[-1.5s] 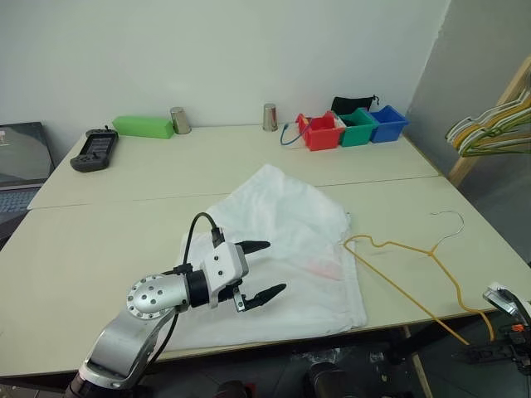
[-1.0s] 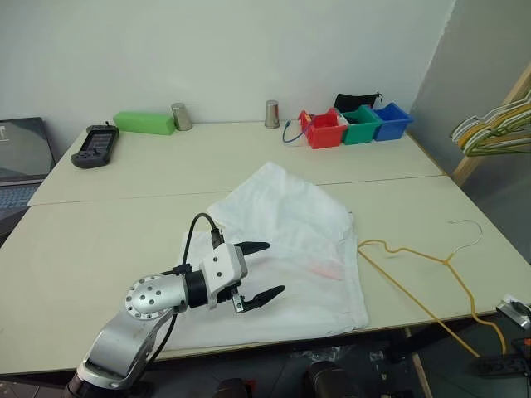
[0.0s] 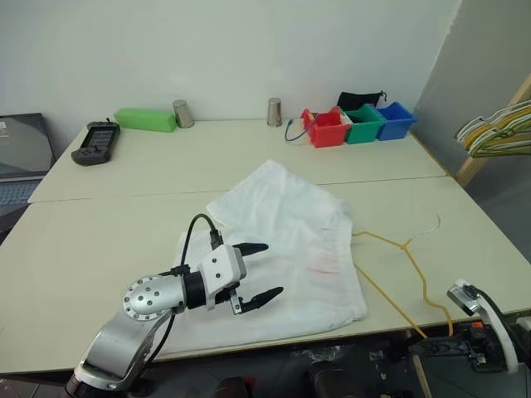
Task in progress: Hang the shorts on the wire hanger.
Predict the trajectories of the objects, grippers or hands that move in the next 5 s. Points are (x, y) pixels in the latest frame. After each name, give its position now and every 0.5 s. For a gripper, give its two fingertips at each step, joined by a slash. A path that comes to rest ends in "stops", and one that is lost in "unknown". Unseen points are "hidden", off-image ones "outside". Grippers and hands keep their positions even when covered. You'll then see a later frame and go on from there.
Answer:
white shorts with orange drawstring: (270, 263) (271, 260) (272, 258) (285, 240) (295, 221) (281, 229) (272, 232) (264, 234) (262, 235) (262, 236) (258, 237)
yellow wire hanger: (397, 265) (388, 253) (379, 242) (374, 198) (353, 150) (309, 163) (282, 175) (266, 180) (260, 184) (257, 191) (256, 192)
left gripper: (268, 246)/(283, 289) (268, 245)/(283, 287) (269, 243)/(284, 285) (266, 232)/(280, 274) (243, 170)/(257, 212) (221, 111)/(234, 154) (236, 141)/(238, 180) (240, 162)/(238, 187) (237, 175)/(235, 188) (233, 185)/(232, 194) (229, 189)/(229, 195)
right gripper: (409, 346)/(410, 350) (391, 324)/(392, 328) (373, 302)/(373, 305) (364, 260)/(365, 263) (362, 209)/(362, 212) (348, 197)/(346, 200) (336, 192)/(335, 196) (326, 189)/(325, 194) (332, 184)/(329, 197) (348, 176)/(341, 202) (341, 191)/(331, 222)

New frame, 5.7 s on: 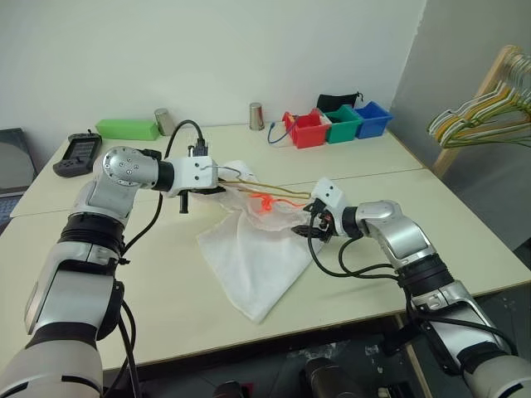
white shorts with orange drawstring: (257, 236) (259, 236) (260, 236) (262, 238) (261, 239) (261, 240) (261, 241) (265, 246) (268, 247) stops
yellow wire hanger: (255, 187) (255, 186) (252, 195) (251, 201) (247, 205) (245, 205) (241, 206) (259, 204) stops
left gripper: (227, 185)/(227, 190) (227, 183)/(227, 188) (224, 193)/(224, 199) (221, 198)/(221, 204) (219, 200)/(219, 206) (217, 197)/(217, 203) (217, 199)/(217, 205) (235, 195)/(234, 201) stops
right gripper: (303, 208)/(290, 229) (301, 213)/(297, 218) (314, 212)/(312, 217) (320, 209)/(318, 214) (320, 213)/(318, 218) (319, 220)/(317, 225) (311, 211)/(309, 216) (300, 203)/(298, 208) (315, 205)/(308, 227) (318, 211)/(312, 235) (305, 211)/(303, 227)

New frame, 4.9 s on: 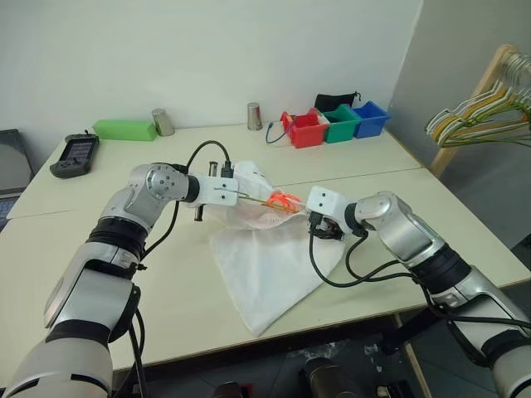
white shorts with orange drawstring: (270, 245) (272, 243) (273, 243) (274, 244) (279, 247) (300, 253) (363, 238) (425, 224) (449, 223) (466, 226) (480, 229)
yellow wire hanger: (261, 202) (261, 201) (263, 201) (265, 201) (275, 205) (321, 189) (408, 180) (495, 170) hidden hidden hidden
left gripper: (234, 193)/(233, 199) (233, 193)/(232, 199) (234, 190)/(233, 208) (230, 182)/(229, 215) (230, 164)/(234, 204) (229, 151)/(244, 182) (299, 151)/(317, 185) (368, 151)/(391, 187) (379, 144)/(403, 182) (386, 139)/(411, 177) (392, 134)/(417, 174)
right gripper: (305, 211)/(304, 229) (302, 211)/(301, 217) (305, 212)/(304, 217) (308, 212)/(307, 217) (322, 219)/(321, 224) (352, 240)/(350, 244) (421, 236)/(419, 241) (490, 233)/(488, 238) outside outside outside

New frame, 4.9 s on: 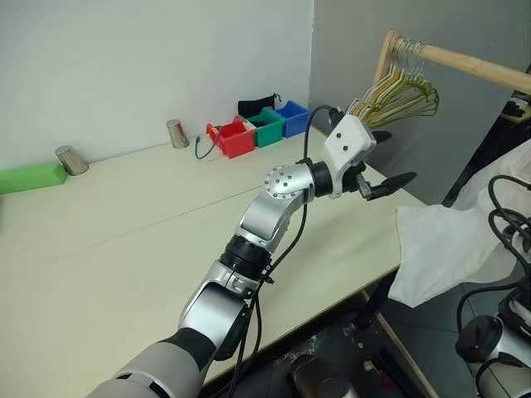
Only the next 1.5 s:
left gripper: (392, 134)/(417, 174) (378, 139)/(402, 176) (360, 144)/(385, 178) (329, 149)/(355, 176)

